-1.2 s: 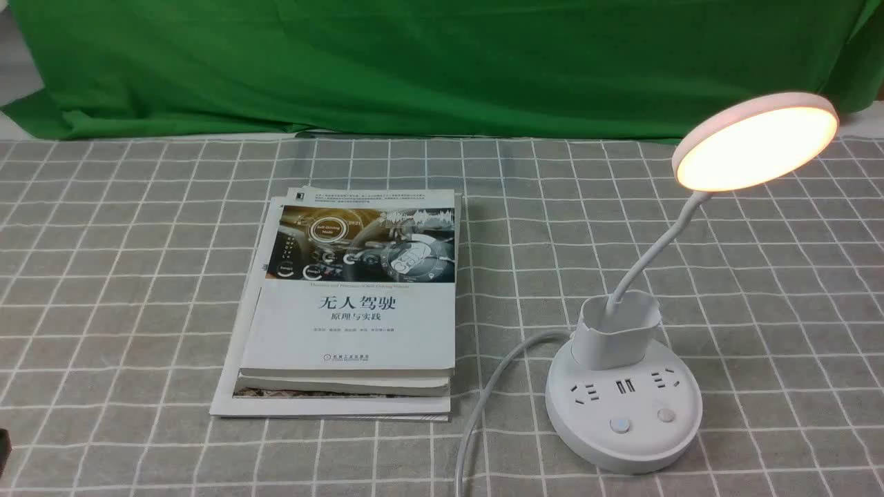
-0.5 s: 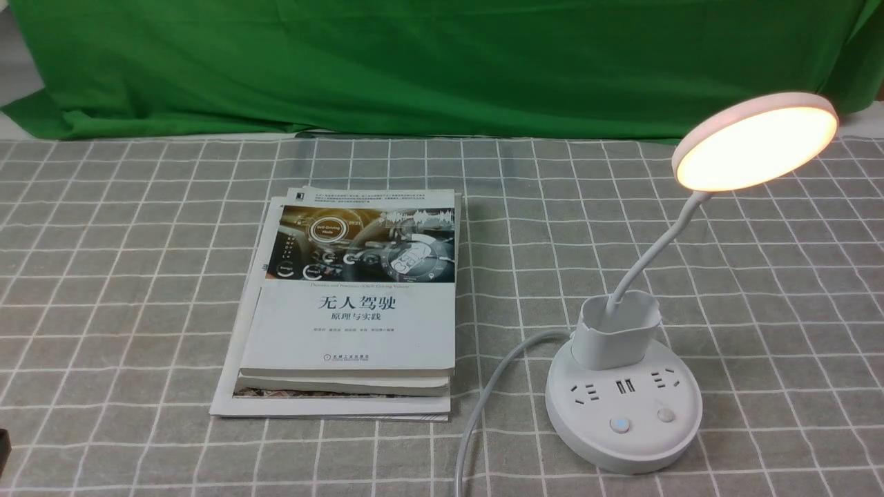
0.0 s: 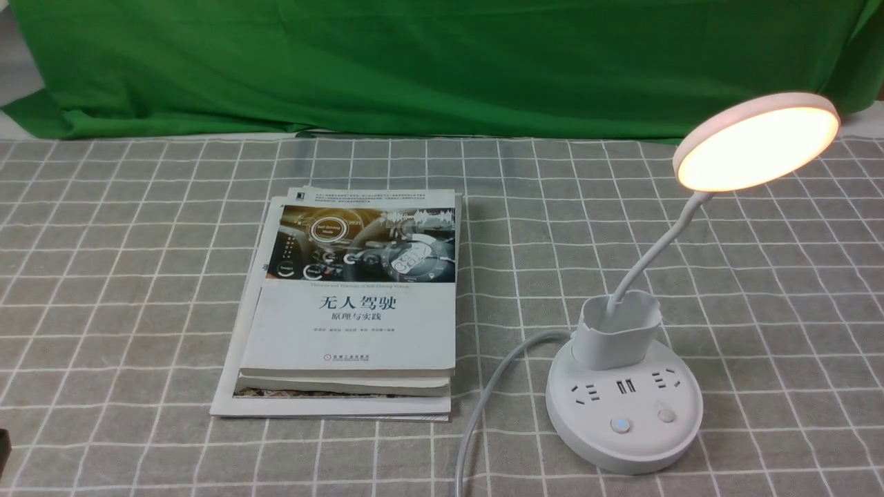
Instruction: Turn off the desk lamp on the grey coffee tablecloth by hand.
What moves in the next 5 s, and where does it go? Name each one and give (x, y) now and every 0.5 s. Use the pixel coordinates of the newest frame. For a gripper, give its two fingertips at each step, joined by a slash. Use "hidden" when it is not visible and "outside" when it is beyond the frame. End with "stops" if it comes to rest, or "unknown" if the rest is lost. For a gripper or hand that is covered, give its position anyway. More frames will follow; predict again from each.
robot's right gripper: outside outside (824, 395)/(831, 395) (667, 402)/(671, 401) (660, 414)/(664, 412) (657, 394)/(662, 393) (658, 383)/(662, 382) (660, 412)/(664, 411) (722, 333)/(727, 332) (875, 361)/(880, 358) (883, 363)/outside

